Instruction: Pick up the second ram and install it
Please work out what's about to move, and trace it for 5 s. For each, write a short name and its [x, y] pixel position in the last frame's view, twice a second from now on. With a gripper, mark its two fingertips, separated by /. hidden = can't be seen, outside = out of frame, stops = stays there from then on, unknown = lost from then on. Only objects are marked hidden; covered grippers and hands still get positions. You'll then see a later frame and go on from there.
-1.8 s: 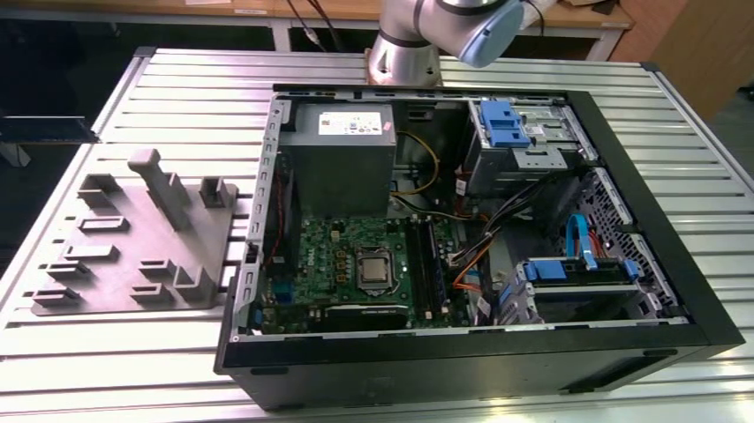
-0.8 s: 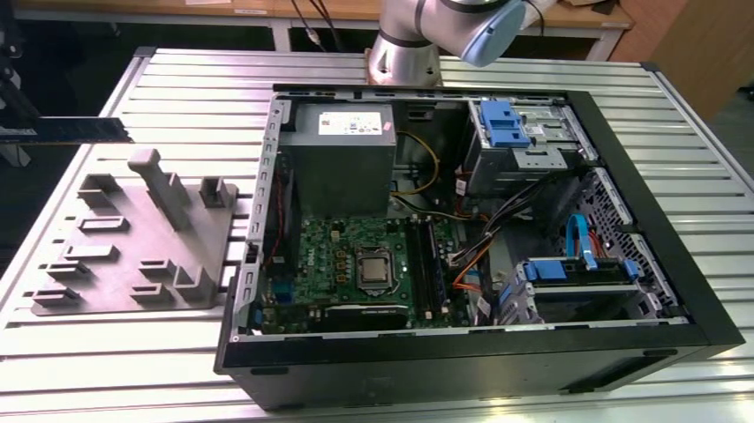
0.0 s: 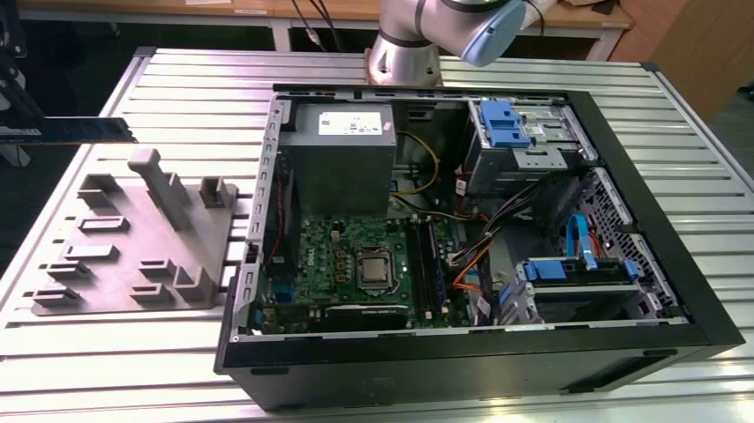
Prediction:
dark RAM stick: [45, 130] [45, 130] [45, 130] [46, 130] [63, 130] [80, 130] [99, 130] [119, 130] [139, 130] [159, 130] [180, 130]
gripper: [36, 140]/[35, 141] [36, 140]/[36, 141] [37, 140]/[36, 141] [37, 140]/[37, 141] [47, 140]/[46, 141] [67, 140]/[67, 141] [90, 140]/[90, 141] [112, 139]/[111, 141] [131, 139]/[131, 140] [151, 139]/[150, 140] [171, 139]/[170, 140]

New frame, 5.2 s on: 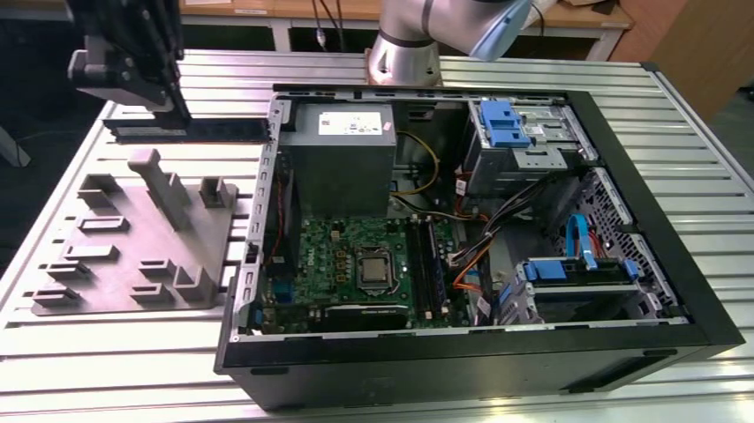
dark RAM stick: [188, 130] [208, 130] [227, 130] [253, 130] [270, 131] [293, 132] [315, 132] [335, 133] [351, 134] [366, 134] [382, 135]
gripper: [179, 139]/[179, 140] [199, 138]/[199, 140] [217, 138]/[216, 139] [236, 138]/[235, 139] [260, 138]/[260, 139] [281, 138]/[281, 139] [305, 138]/[305, 140] [326, 139]/[326, 140] [348, 139]/[348, 141] [369, 140]/[369, 141] [375, 140]/[375, 141]

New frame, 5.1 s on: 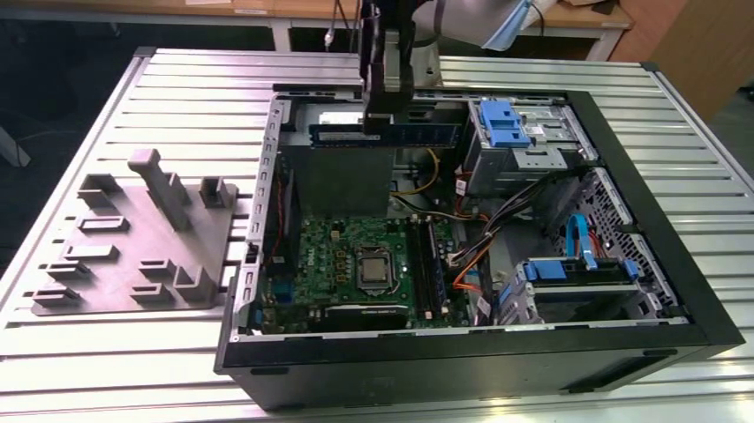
dark RAM stick: [385, 135] [385, 142] [385, 149] [384, 156] [384, 163] [385, 170] [385, 176] [385, 183] [384, 188] [384, 194] [384, 199]
gripper: [375, 140]/[375, 141] [375, 147]/[375, 148] [376, 154]/[376, 155] [375, 161]/[376, 162] [378, 166]/[378, 167] [381, 170]/[381, 171] [380, 177]/[381, 178] [380, 183]/[380, 184] [379, 192]/[380, 193] [379, 197]/[379, 198] [378, 203]/[378, 204]

